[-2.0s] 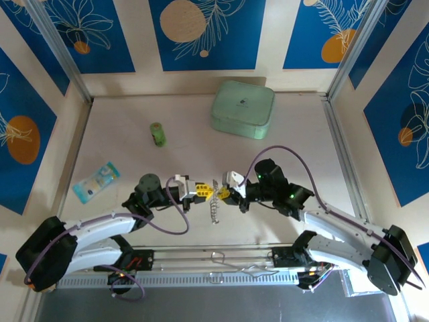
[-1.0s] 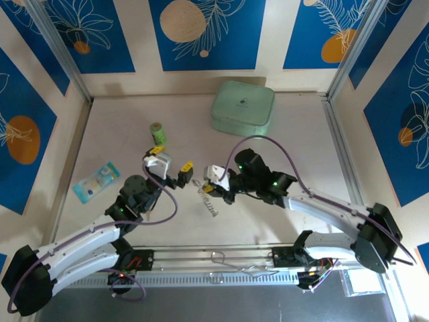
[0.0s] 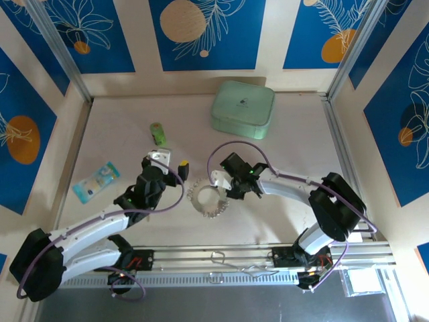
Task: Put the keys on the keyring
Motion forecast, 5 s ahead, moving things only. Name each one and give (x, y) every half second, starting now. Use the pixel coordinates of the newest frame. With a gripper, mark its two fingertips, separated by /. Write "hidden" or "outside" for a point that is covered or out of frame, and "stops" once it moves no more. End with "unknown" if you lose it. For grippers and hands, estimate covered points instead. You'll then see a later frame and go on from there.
key with blue tag: hidden hidden (235, 188) (235, 188) (235, 188) (235, 188) (235, 188) (235, 188) hidden hidden (214, 209)
robot's left gripper: (157, 157)/(182, 161) (160, 163)/(184, 167) (148, 185)/(172, 185) (136, 200)/(154, 196) (144, 203)/(159, 199) (149, 191)/(163, 186) (146, 190)/(160, 184) (146, 189)/(160, 182) (180, 175)/(189, 178) (200, 188)/(202, 194) (204, 192)/(205, 196)
robot's right gripper: (232, 188)/(232, 186) (227, 184)/(230, 179) (210, 182)/(215, 179) (209, 182)/(214, 180) (205, 189)/(209, 186) (193, 197)/(197, 193) (193, 197)/(195, 194) (193, 194)/(193, 194) (202, 190)/(202, 190) (209, 189)/(209, 189) (210, 197)/(210, 197)

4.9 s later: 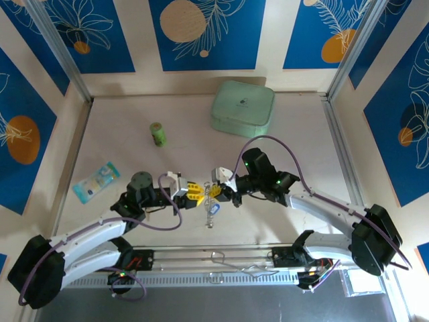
key with blue tag: (214, 209) (214, 210) (206, 218) (203, 221) (211, 210) (208, 209) (205, 213) stops
robot's left gripper: (203, 192)/(204, 197) (205, 195)/(205, 200) (206, 200)/(206, 200) (206, 200)/(206, 200) (208, 199)/(208, 199) (207, 194)/(208, 201) (208, 198)/(208, 201) (210, 199)/(210, 199) (213, 196)/(213, 196) (210, 191)/(211, 197) (211, 198)/(211, 202)
robot's right gripper: (210, 195)/(210, 194) (210, 197)/(210, 197) (208, 199)/(208, 198) (213, 199)/(213, 191) (211, 200)/(211, 195) (211, 195)/(211, 195) (213, 197)/(213, 197) (219, 194)/(219, 187) (213, 194)/(213, 192) (211, 191)/(211, 191) (210, 196)/(210, 196)

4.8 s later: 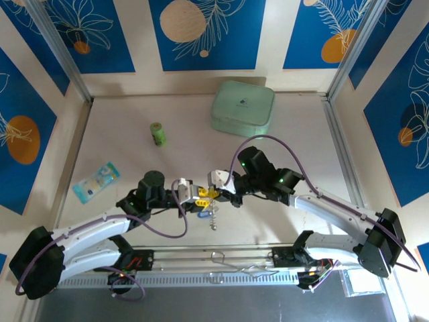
large metal keyring disc: (212, 207) (214, 210) (214, 208) (214, 205) (213, 207) (213, 209) (212, 206) (211, 203) (213, 204) (213, 198) (211, 203)
key with blue tag: (206, 213) (210, 215) (210, 216) (210, 215) (210, 213) (209, 213) (207, 213) (205, 213) (207, 213) (209, 205) (210, 211)
robot's left gripper: (210, 196)/(210, 202) (211, 199)/(211, 200) (213, 196)/(213, 196) (213, 192)/(213, 198) (211, 195)/(211, 199) (212, 200)/(212, 200) (210, 197)/(210, 197) (209, 194)/(209, 194) stops
robot's right gripper: (210, 195)/(210, 195) (212, 198)/(212, 192) (217, 197)/(218, 190) (215, 194)/(215, 194) (215, 195)/(215, 195) (215, 199)/(215, 199) (222, 191)/(224, 183) (216, 196)/(217, 188) (213, 194)/(213, 194) stops

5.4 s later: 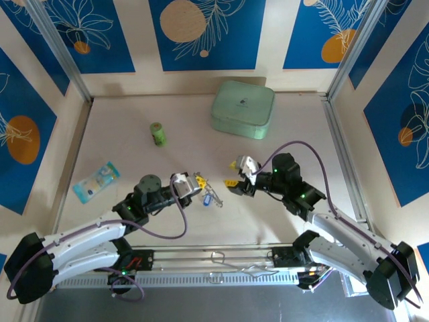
large metal keyring disc: (208, 190) (204, 189) (186, 179) (172, 165) (169, 163) (169, 163) (176, 167) (188, 173) stops
key with blue tag: (207, 199) (205, 202) (188, 186) (174, 176) (172, 175) (172, 174) (175, 176) (187, 175) stops
key with green tag: hidden hidden (149, 213) (149, 213) (149, 213) (149, 213) (174, 213) (206, 219) (208, 221) stops
robot's left gripper: (205, 182)/(205, 182) (200, 178)/(200, 178) (179, 164)/(179, 164) (162, 154)/(162, 154) (160, 153)/(160, 153) (160, 153)/(160, 153) (169, 155)/(169, 155) (182, 162)/(182, 162) stops
robot's right gripper: (224, 181)/(229, 168) (226, 167)/(232, 160) (192, 208)/(194, 198) (161, 214)/(163, 205) (153, 210)/(154, 205) (152, 207)/(152, 207) (176, 210)/(176, 210) (211, 212)/(211, 212) (214, 214)/(218, 210) (214, 209)/(220, 206) (215, 216)/(221, 214)

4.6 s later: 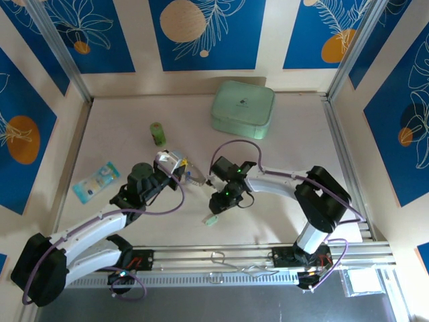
large metal keyring disc: (190, 172) (191, 172) (191, 172) (190, 172) (190, 172) (190, 172) (190, 173) (191, 174) (199, 184) (207, 192) (209, 192)
key with blue tag: (188, 175) (188, 175) (188, 175) (188, 175) (188, 175) (188, 175) (189, 177) (189, 180) (199, 194) (211, 206) (211, 205)
key with green tag: (210, 220) (210, 220) (210, 220) (210, 220) (212, 220) (215, 222) (215, 215) (215, 206) (214, 193) (213, 185) (211, 185)
robot's left gripper: (185, 160)/(185, 160) (185, 161)/(185, 161) (185, 160)/(185, 160) (184, 160)/(184, 160) (184, 160)/(184, 160) (185, 161)/(185, 161) (185, 161)/(185, 161) (188, 164)/(188, 164) (197, 175)/(197, 175) (204, 182)/(204, 182) (207, 183)/(207, 183)
robot's right gripper: (215, 211)/(222, 208) (215, 216)/(220, 214) (214, 215)/(217, 214) (215, 214)/(216, 213) (215, 215)/(216, 214) (215, 215)/(216, 214) (216, 215)/(216, 215) (215, 197)/(215, 197) (213, 177)/(213, 177) stops

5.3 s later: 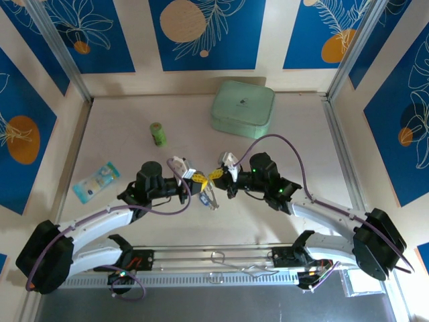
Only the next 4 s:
robot's left gripper: (207, 181)/(207, 181) (205, 177)/(205, 177) (205, 175)/(205, 175) (203, 173)/(203, 173) (203, 173)/(203, 173) (204, 173)/(204, 173) (205, 172)/(205, 172) (209, 176)/(209, 176) (211, 180)/(211, 180)
robot's right gripper: (210, 176)/(210, 176) (211, 171)/(211, 171) (211, 171)/(211, 171) (210, 171)/(210, 171) (210, 171)/(211, 171) (211, 172)/(213, 172) (216, 170)/(221, 168) (218, 182)/(221, 173) (217, 181)/(218, 175)

